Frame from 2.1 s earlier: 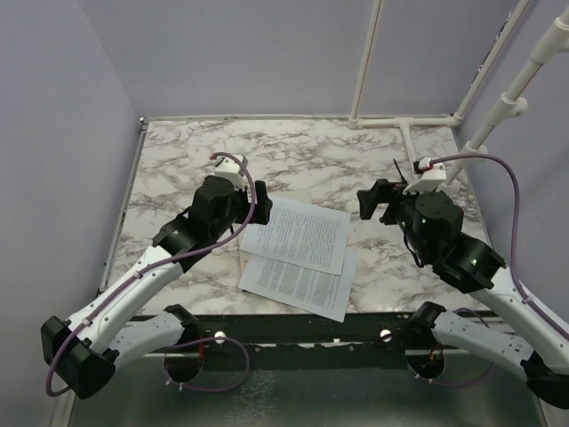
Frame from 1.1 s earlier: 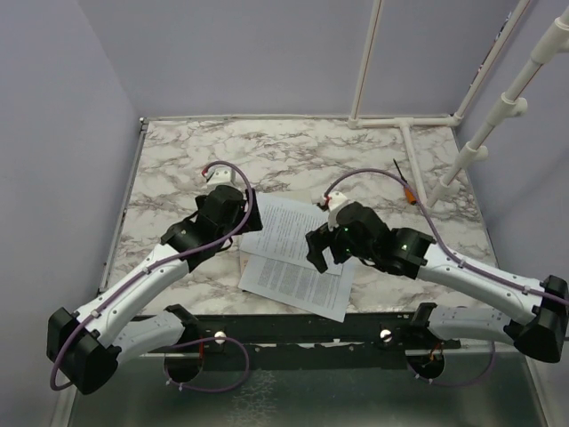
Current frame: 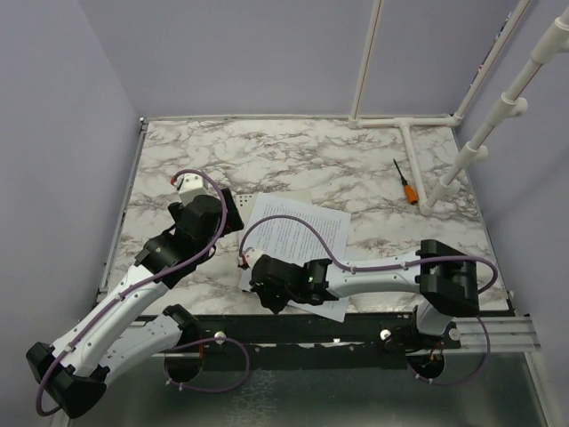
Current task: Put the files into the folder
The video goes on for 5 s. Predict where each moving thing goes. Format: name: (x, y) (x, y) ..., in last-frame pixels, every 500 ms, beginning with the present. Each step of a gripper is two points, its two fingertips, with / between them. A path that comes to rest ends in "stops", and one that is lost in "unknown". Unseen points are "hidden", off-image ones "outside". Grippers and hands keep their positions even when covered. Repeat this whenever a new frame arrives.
printed sheet with single-column text: (298, 232) (298, 232) (298, 231) (302, 224) (309, 210) (312, 208) (314, 209) (339, 204) (358, 200) stops
printed sheet with dense text blocks: (301, 271) (302, 271) (303, 268) (306, 260) (311, 252) (312, 251) (315, 251) (351, 245) (378, 240) stops
robot's left gripper: (204, 219)/(237, 210) (198, 218)/(231, 208) (199, 218)/(232, 208) (201, 219)/(234, 210) (217, 226)/(249, 220) (246, 240)/(275, 236) (265, 242)/(292, 238) (306, 231)/(331, 230) (335, 231)/(360, 232) (322, 210)/(351, 215) (260, 203)/(292, 204)
robot's right gripper: (263, 304)/(263, 304) (262, 304)/(262, 304) (273, 291)/(273, 291) (289, 277)/(289, 277) (298, 259)/(298, 259) (315, 250)/(315, 250) (325, 249)/(340, 244) (338, 250)/(355, 246) (348, 249)/(365, 246) (342, 245)/(363, 241) (318, 239)/(344, 232)

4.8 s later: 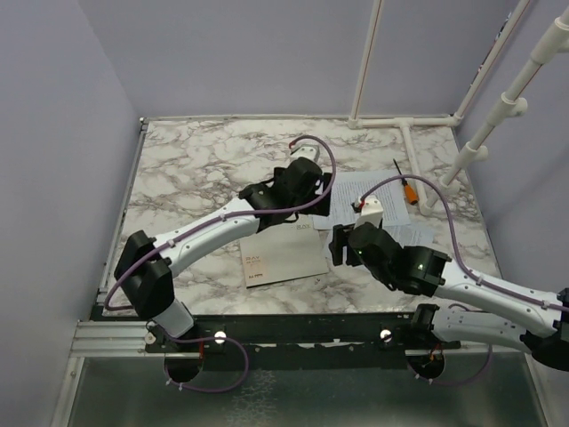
beige folder with black interior: (279, 234) (279, 234) (279, 234) (279, 234) (279, 234) (279, 234) (277, 236) (273, 240) stops
robot's left gripper: (295, 197)/(326, 202) (233, 214)/(264, 211) (228, 234)/(255, 226) (233, 241)/(260, 232) (236, 243)/(262, 235) (239, 242)/(264, 233) (238, 241)/(264, 233) (235, 241)/(262, 233) (232, 244)/(259, 235) stops
robot's right gripper: (331, 243)/(355, 238) (304, 232)/(330, 226) (298, 234)/(323, 230) (296, 236)/(320, 233) (295, 237)/(319, 235) (295, 235)/(318, 233) (293, 237)/(314, 236) (293, 247)/(311, 248) (292, 245)/(308, 248) (294, 242)/(306, 246) (295, 228)/(302, 232)

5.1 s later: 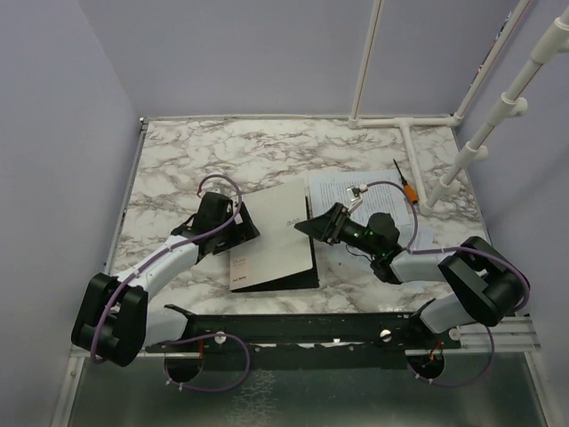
beige folder with black interior: (271, 238) (283, 238) (283, 238) (277, 235) (275, 234) (279, 235) (281, 235) (282, 232) (284, 229) (284, 226) (281, 224)
robot's left gripper: (235, 243)/(260, 233) (260, 229)/(281, 219) (259, 230)/(280, 220) (254, 214)/(278, 207) (252, 189)/(279, 184) (250, 187)/(278, 183) (240, 193)/(263, 191) (239, 194)/(242, 194) (237, 192)/(237, 192) (239, 185)/(239, 185) (228, 176)/(228, 176)
robot's right gripper: (295, 226)/(301, 229) (289, 237)/(294, 240) (292, 237)/(295, 238) (289, 234)/(289, 234) (279, 230)/(279, 230) (267, 226)/(267, 226) (254, 231)/(254, 230) (247, 234)/(247, 234) (233, 242)/(246, 233) (258, 244)/(286, 226) (288, 246)/(317, 233)

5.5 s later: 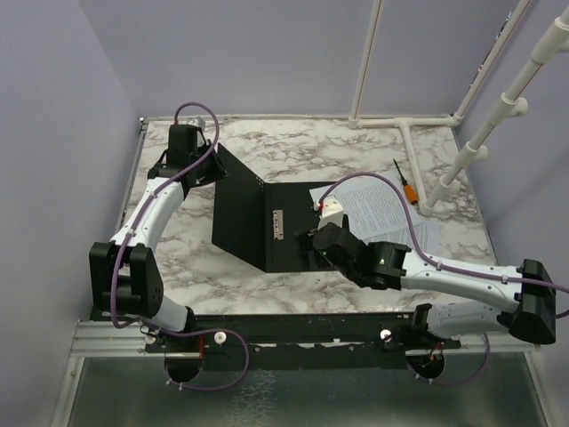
robot's left gripper: (229, 171)/(229, 171) (222, 185)/(222, 185) (191, 213)/(212, 203) (189, 208)/(215, 197) (217, 231)/(243, 224) (224, 243)/(252, 234) (218, 247)/(247, 239) (217, 251)/(245, 242) (215, 254)/(244, 245) stops
robot's right gripper: (296, 250)/(325, 239) (300, 251)/(328, 241) (289, 246)/(316, 236) (286, 239)/(304, 232) (289, 236)/(296, 233) (287, 234)/(291, 233) stops

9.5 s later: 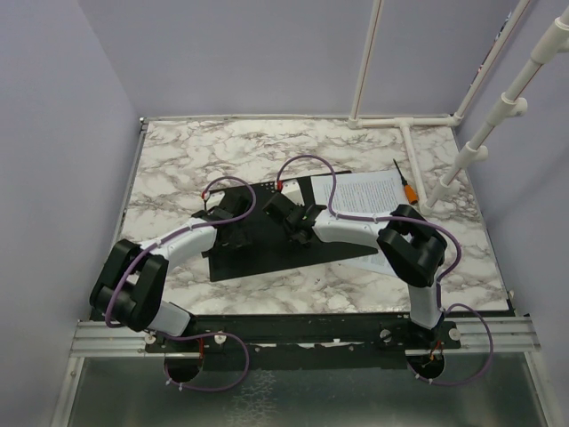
robot's left gripper: (214, 252)/(243, 243) (215, 250)/(243, 242) (216, 250)/(244, 241) (215, 250)/(243, 241) (211, 251)/(240, 243) (217, 218)/(248, 212) (215, 207)/(246, 204) (213, 209)/(244, 207) stops
robot's right gripper: (299, 229)/(299, 229) (300, 226)/(300, 226) (300, 219)/(300, 219) (298, 211)/(298, 211) (311, 204)/(311, 204) (310, 222)/(310, 222) (298, 228)/(298, 228) (290, 211)/(290, 211) (288, 202)/(288, 202) (290, 197)/(291, 197) (311, 208)/(325, 210)

